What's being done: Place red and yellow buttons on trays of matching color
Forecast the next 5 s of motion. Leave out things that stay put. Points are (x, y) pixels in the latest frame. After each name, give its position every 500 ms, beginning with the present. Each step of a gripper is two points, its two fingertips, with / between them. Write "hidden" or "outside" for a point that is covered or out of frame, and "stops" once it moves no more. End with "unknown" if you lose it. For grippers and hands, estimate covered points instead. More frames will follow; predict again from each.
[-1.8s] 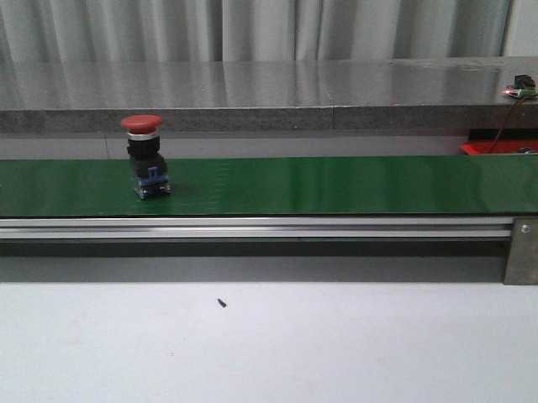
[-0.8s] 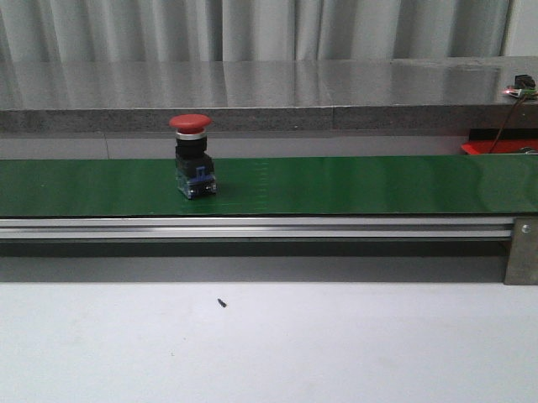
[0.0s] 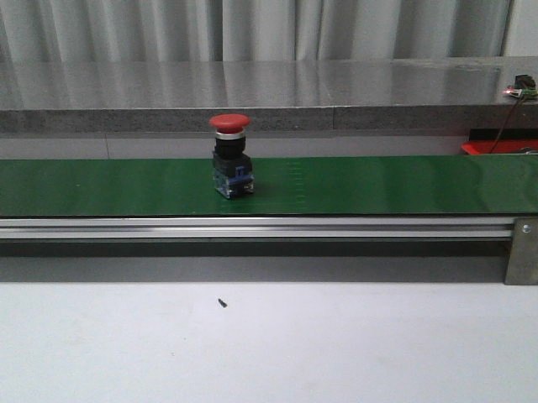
red push button: (232, 157) (258, 156) (284, 156) (310, 156) (335, 152) (349, 137) hidden hidden hidden hidden hidden
robot's right gripper: outside (536, 106)/outside (413, 133)/(450, 118) (316, 140)/(356, 132) (312, 158)/(343, 153) (353, 118)/(380, 115) outside outside outside outside outside

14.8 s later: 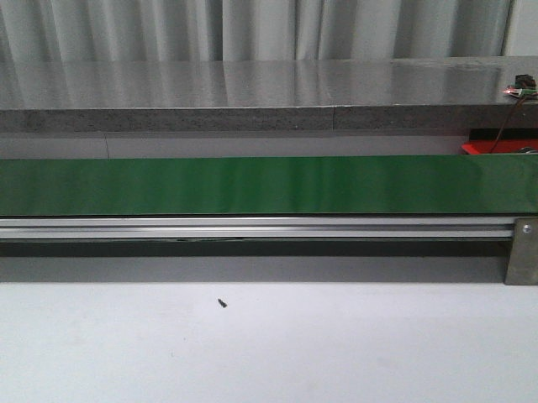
yellow push button: hidden hidden hidden (4, 160) (18, 154) (39, 153) (61, 153) (83, 153) (107, 153) (132, 153) (158, 153)

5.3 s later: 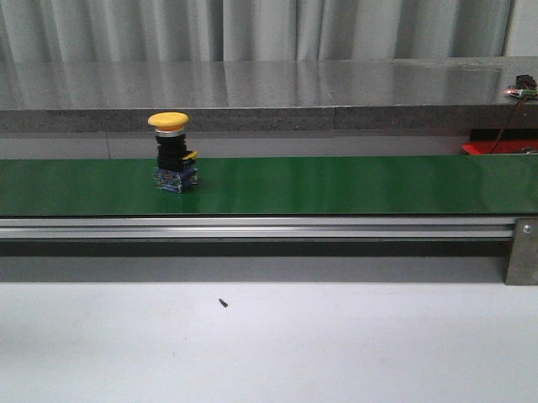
yellow push button: (173, 153) (198, 153) (224, 152) (248, 152) (271, 152) (295, 151) (320, 151) (341, 151) (406, 119) (509, 56) hidden
yellow push button: hidden hidden hidden (6, 155) (20, 155) (42, 154) (67, 154) (92, 154) (118, 154) (144, 154) (172, 154)
robot's right gripper: outside outside outside outside (523, 65)/outside (391, 98)/(429, 84) (345, 136)/(376, 122) (335, 149)/(361, 137) (360, 119)/(382, 113) (533, 45)/outside outside

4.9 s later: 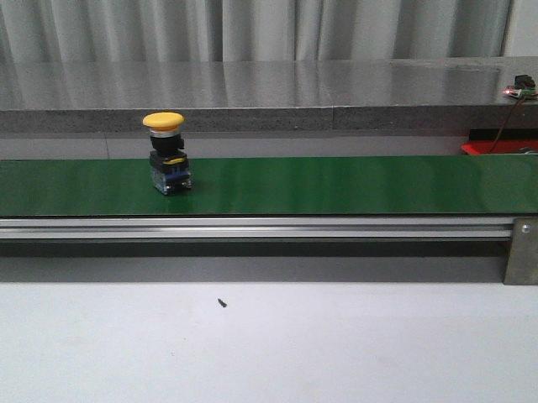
yellow push button: (167, 154) (191, 154) (214, 154) (239, 153) (263, 153) (288, 153) (308, 152) (330, 152) (349, 151) hidden hidden
robot's right gripper: outside outside outside outside outside outside (413, 149)/(455, 138) (340, 153)/(377, 143) (327, 147)/(353, 140) (357, 117)/(385, 113) (516, 69)/outside

